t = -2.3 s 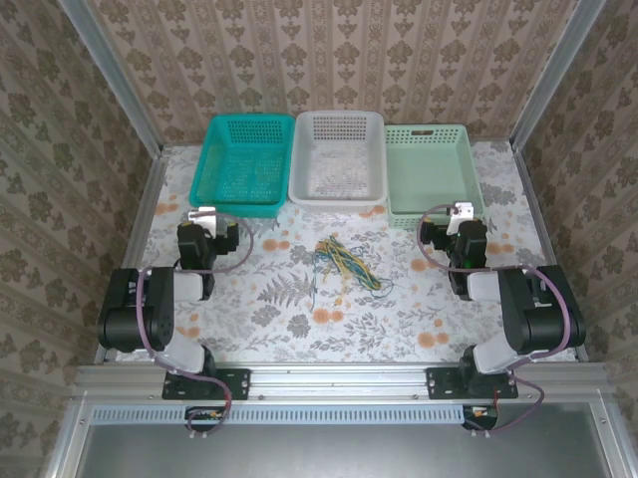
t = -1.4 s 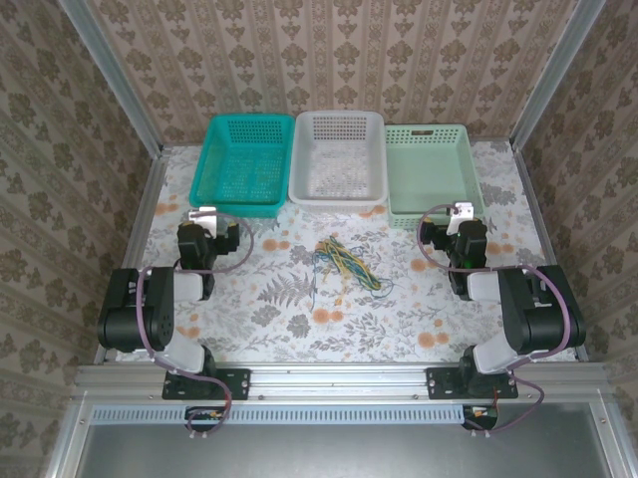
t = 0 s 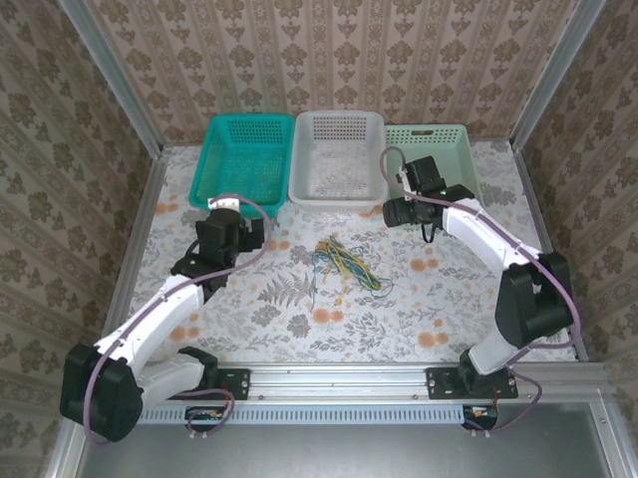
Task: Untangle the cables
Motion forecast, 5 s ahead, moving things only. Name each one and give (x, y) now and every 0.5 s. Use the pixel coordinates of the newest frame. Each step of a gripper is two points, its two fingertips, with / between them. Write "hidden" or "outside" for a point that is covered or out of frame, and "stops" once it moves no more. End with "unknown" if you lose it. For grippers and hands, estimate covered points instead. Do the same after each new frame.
light green basket: (432, 175) (432, 175) (440, 175) (448, 179) (456, 183) (461, 186) stops
yellow cable: (345, 262) (345, 262) (345, 262) (345, 262) (345, 262) (345, 262) (345, 262) (345, 262) (349, 257) (352, 253) (356, 248)
bundle of green, blue and yellow cables: (349, 266) (349, 266) (349, 266) (349, 266) (349, 266) (349, 266) (349, 266) (349, 266) (352, 262) (356, 259) (359, 255)
robot's left gripper: (214, 222)/(252, 221) (234, 222)/(271, 226) (236, 222)/(273, 227) (240, 224)/(276, 230) (259, 223)/(294, 233) (285, 234)/(316, 248) (286, 247)/(316, 258) (285, 250)/(315, 260) (309, 266)/(333, 275) (321, 267)/(343, 275) (327, 266)/(332, 268)
robot's right gripper: (393, 214)/(421, 208) (385, 215)/(407, 209) (404, 215)/(410, 213) (423, 223)/(423, 222) (407, 219)/(431, 217) (375, 242)/(396, 236) (344, 272)/(364, 261) (345, 271)/(352, 267) (347, 254)/(348, 254) (343, 259)/(344, 258) (349, 253)/(350, 253)

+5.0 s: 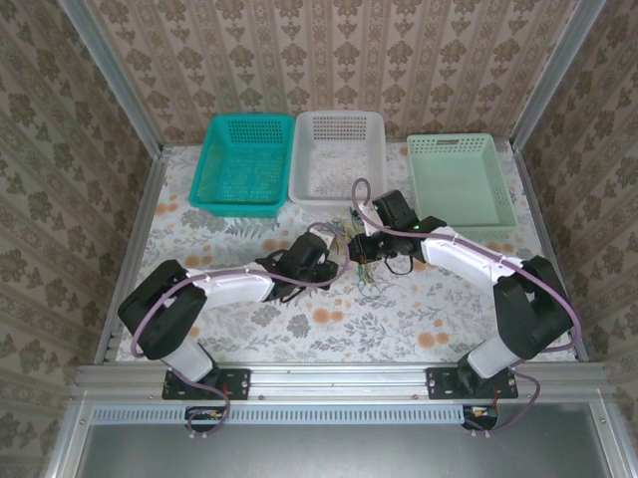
blue cable: (353, 261) (352, 260) (350, 260) (348, 264) (349, 263) (351, 256) (332, 262) (317, 267) (311, 257) (300, 243) (300, 237)
yellow cable: (356, 248) (358, 249) (360, 251) (358, 256) (361, 252) (371, 246) (354, 261) (339, 267) (342, 262) (353, 253) (354, 249)
bundle of green, blue and yellow cables: (359, 255) (361, 256) (362, 258) (360, 262) (360, 261) (367, 257) (353, 270) (339, 276) (342, 271) (353, 262) (357, 256)
robot's left gripper: (327, 266)/(333, 268) (305, 249)/(313, 250) (321, 248)/(338, 251) (327, 237)/(345, 242) (324, 237)/(324, 237) (296, 238)/(296, 238) (263, 234)/(264, 234) (259, 226)/(259, 226) (262, 224)/(262, 224) (210, 195)/(211, 195) (180, 177)/(180, 177)
robot's right gripper: (349, 253)/(350, 253) (361, 255)/(362, 254) (357, 258)/(358, 258) (351, 264)/(352, 263) (359, 259)/(360, 259) (372, 247)/(376, 245) (378, 257)/(386, 255) (356, 270)/(378, 260) (354, 269)/(358, 267) (380, 248)/(381, 248) (369, 250)/(370, 250)

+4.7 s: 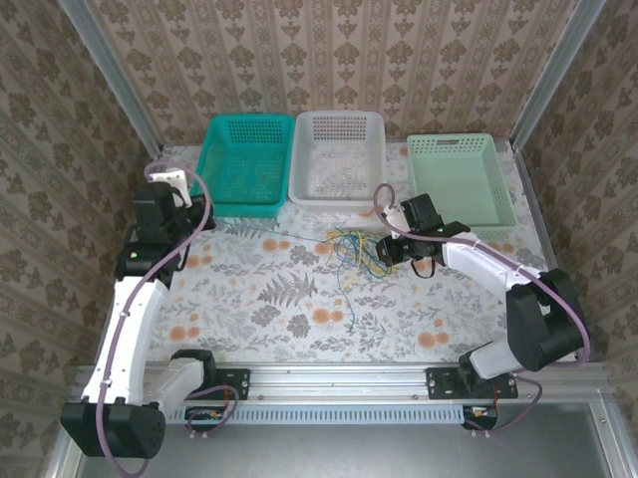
blue cable: (296, 238) (302, 236) (299, 240) (301, 241) (304, 242) (307, 242) (307, 212) (302, 176) (296, 151) (313, 158) (330, 164)
yellow cable: (358, 249) (351, 250) (348, 260) (348, 263) (348, 263) (348, 263) (345, 258) (326, 246) (299, 234) (311, 238) (322, 242)
bundle of green, blue and yellow cables: (358, 257) (356, 255) (351, 264) (350, 267) (350, 267) (350, 267) (349, 264) (332, 256) (305, 246) (318, 248) (332, 251)
robot's left gripper: (204, 198)/(204, 198) (176, 172)/(177, 172) (171, 165)/(171, 165) (184, 133)/(185, 133) (230, 130)/(231, 130) (231, 128)/(231, 128) (187, 150)/(229, 147) (247, 207)/(270, 207) (289, 208)/(303, 210) (296, 209)/(301, 210) (282, 224)/(309, 229)
robot's right gripper: (379, 252)/(380, 251) (366, 247)/(370, 246) (362, 265)/(381, 260) (349, 251)/(370, 238) (295, 233)/(314, 209) (281, 224)/(286, 215) (278, 183)/(278, 183) (291, 133)/(291, 133) (297, 113)/(298, 113) (325, 119)/(325, 119) (332, 119)/(332, 119)

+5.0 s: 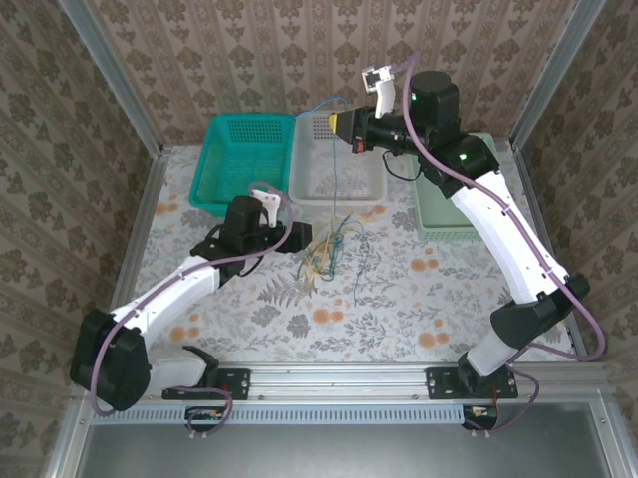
blue cable: (330, 164) (333, 161) (333, 161) (351, 159) (412, 127) (480, 66) (482, 90) (461, 121) (458, 159) (453, 179) (449, 192)
yellow cable: (322, 242) (330, 237) (330, 237) (323, 239) (315, 237) stops
bundle of green, blue and yellow cables: (332, 251) (345, 250) (345, 250) (337, 252) (331, 244) (328, 239) (330, 246) stops
robot's left gripper: (282, 224)/(309, 229) (311, 236)/(332, 248) (329, 241)/(339, 247) (320, 244)/(320, 244) (309, 241)/(310, 241) (302, 248)/(302, 248) stops
robot's right gripper: (332, 119)/(332, 119) (331, 114)/(331, 114) (331, 113)/(331, 113) (370, 105)/(371, 105) (462, 74)/(463, 74) (523, 24)/(524, 24) (522, 28)/(523, 28) (497, 94)/(498, 94) (494, 112)/(495, 113) (477, 149)/(478, 149) (454, 172)/(478, 178)

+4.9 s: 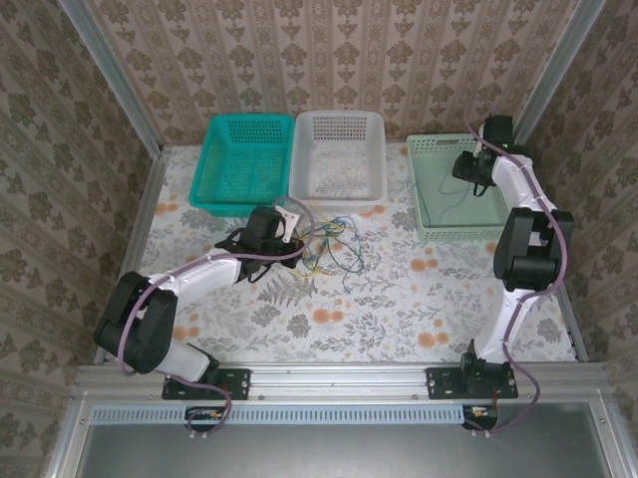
robot's right gripper: (459, 172)/(472, 176) (442, 169)/(473, 170) (418, 173)/(441, 176) (413, 177)/(425, 186) (415, 180)/(420, 187) (424, 188)/(425, 188) (430, 181)/(447, 201) (415, 171)/(440, 178) (354, 227)/(370, 224) (311, 242)/(328, 231) (311, 240)/(314, 237)

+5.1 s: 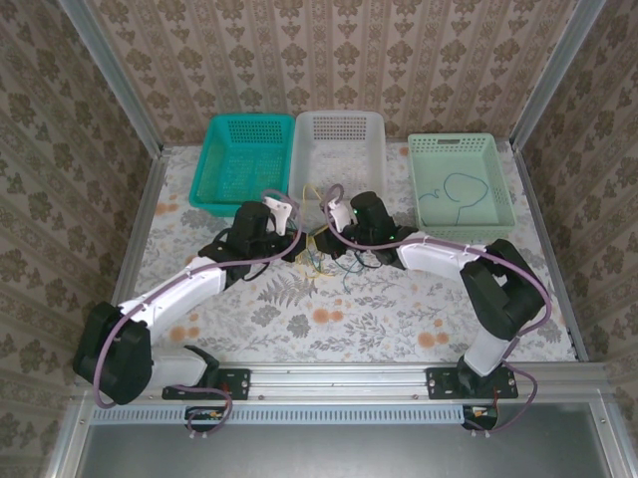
yellow cable: (311, 226) (307, 221) (306, 219) (305, 217) (304, 214) (304, 212) (273, 189) (244, 161) (233, 153) (242, 148) (250, 142)
robot's left gripper: (305, 237)/(306, 237) (299, 232)/(301, 233) (299, 230)/(300, 230) (301, 228)/(302, 228) (303, 225)/(303, 225) (305, 222)/(305, 222) (272, 205)/(272, 205) (232, 178)/(232, 178) (232, 171)/(233, 171) (231, 166)/(231, 166) (245, 162)/(246, 162)
robot's right gripper: (312, 239)/(313, 238) (338, 240)/(339, 240) (348, 255)/(369, 247) (366, 246)/(394, 233) (338, 257)/(360, 243) (309, 262)/(327, 250) (332, 253)/(332, 252) (338, 253)/(338, 253) (331, 257)/(349, 251) (329, 254)/(351, 247) (334, 234)/(356, 234)

